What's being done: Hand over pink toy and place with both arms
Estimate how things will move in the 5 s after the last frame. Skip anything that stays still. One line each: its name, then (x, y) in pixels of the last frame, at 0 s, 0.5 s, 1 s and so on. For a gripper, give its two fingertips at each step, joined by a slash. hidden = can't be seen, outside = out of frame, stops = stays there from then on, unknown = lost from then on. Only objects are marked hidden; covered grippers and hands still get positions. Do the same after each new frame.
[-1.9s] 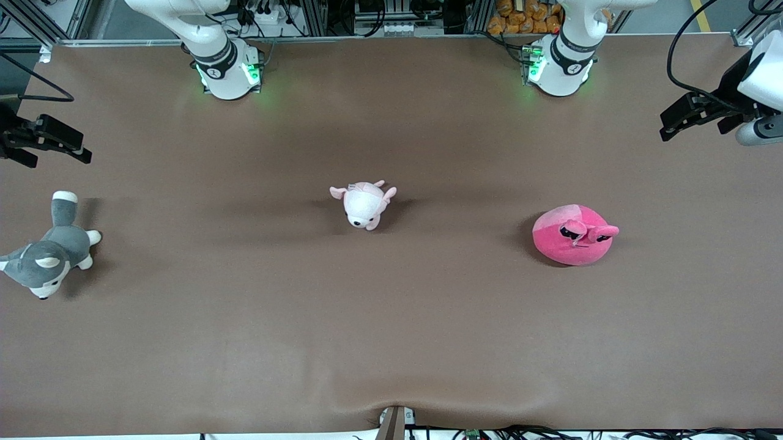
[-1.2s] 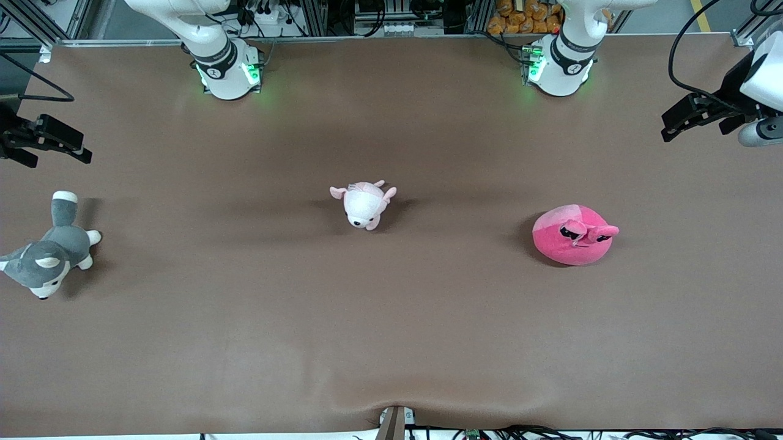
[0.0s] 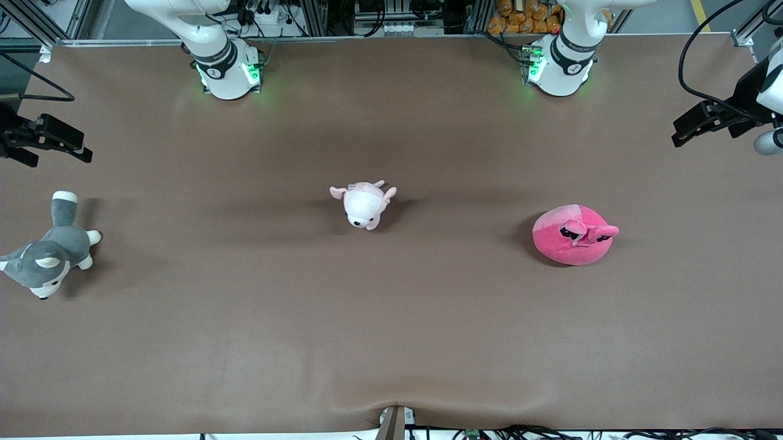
robot's left gripper: (679, 145)/(732, 134) (673, 152)/(725, 141) (672, 154)/(723, 143) (671, 157)/(723, 145) (680, 157)/(732, 144) (676, 162)/(727, 149) (669, 158)/(719, 145) (695, 157)/(746, 141) (705, 175)/(745, 147) (693, 206)/(708, 164) (649, 223)/(654, 181)
robot's right gripper: (39, 162)/(89, 158) (38, 162)/(88, 158) (39, 162)/(89, 158) (39, 162)/(89, 158) (44, 162)/(94, 157) (78, 165)/(130, 155) (76, 171)/(129, 161) stops

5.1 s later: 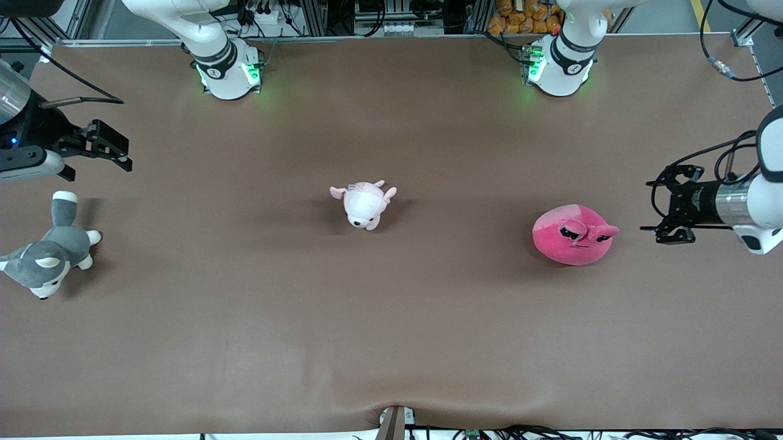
pink round plush toy: (574, 235) (574, 235) (574, 235) (574, 235) (574, 235) (574, 235) (575, 236) (574, 237) (566, 235) (559, 234) (512, 218)
robot's left gripper: (646, 224)/(651, 183) (625, 233)/(629, 195) (612, 242)/(615, 204) (600, 240)/(603, 205) (600, 242)/(603, 209) (598, 242)/(601, 213) (597, 234)/(598, 222) (601, 235)/(601, 230) (603, 234)/(603, 228) (581, 223)/(581, 218) (538, 209)/(537, 203)

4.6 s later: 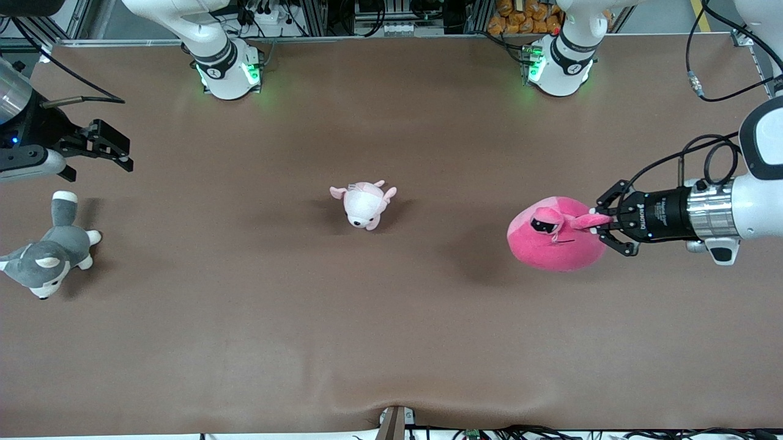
pink round plush toy: (558, 233) (505, 216) (452, 199) (403, 184) (375, 182) (359, 186) (357, 188) (358, 190) (357, 194) (351, 200) (302, 208)
robot's left gripper: (578, 223)/(578, 217) (531, 207)/(531, 201) (456, 181)/(455, 175) (409, 163)/(408, 157) (377, 160)/(376, 154) (362, 166)/(361, 160) (359, 169)/(357, 163) (359, 170)/(358, 164) (362, 174)/(361, 168) (372, 188)/(366, 167) (463, 231)/(449, 180)
robot's right gripper: (77, 177)/(129, 167) (77, 177)/(130, 167) (173, 167)/(216, 148) (212, 179)/(249, 160) (274, 160)/(301, 148) (293, 168)/(319, 167) (307, 163)/(337, 160) (317, 163)/(340, 159) (336, 166)/(345, 164) (334, 170)/(337, 169) (302, 180)/(304, 179)

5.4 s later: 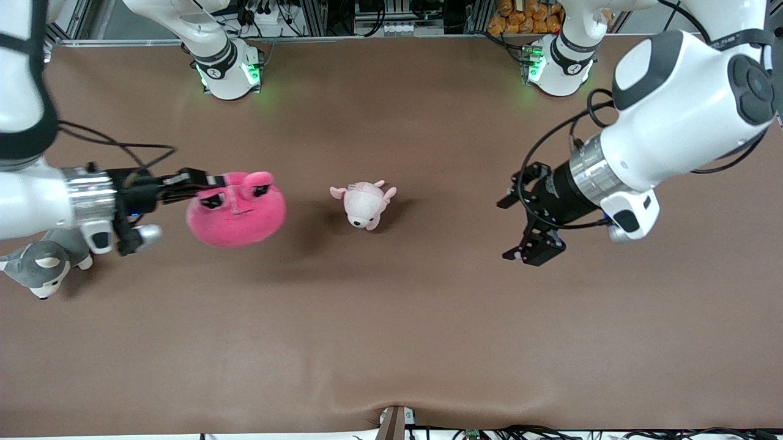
pink round plush toy: (236, 210) (197, 209) (186, 232) stops
robot's left gripper: (508, 254)/(503, 207) (527, 257)/(544, 219) (569, 227)/(604, 200) (643, 177)/(694, 169) (648, 133)/(702, 131) (654, 117)/(708, 114) (671, 128)/(725, 122) (674, 135)/(729, 130) (672, 133)/(726, 125) (671, 133)/(726, 127) (657, 134)/(711, 130)
robot's right gripper: (223, 182)/(225, 181) (175, 182)/(176, 181) (162, 211)/(163, 211) (164, 216)/(166, 219) (117, 216)/(129, 222) (68, 205)/(105, 200) (56, 181)/(102, 173) (49, 154)/(95, 151) (47, 152)/(94, 151) (45, 149)/(93, 148) (36, 147)/(85, 147)

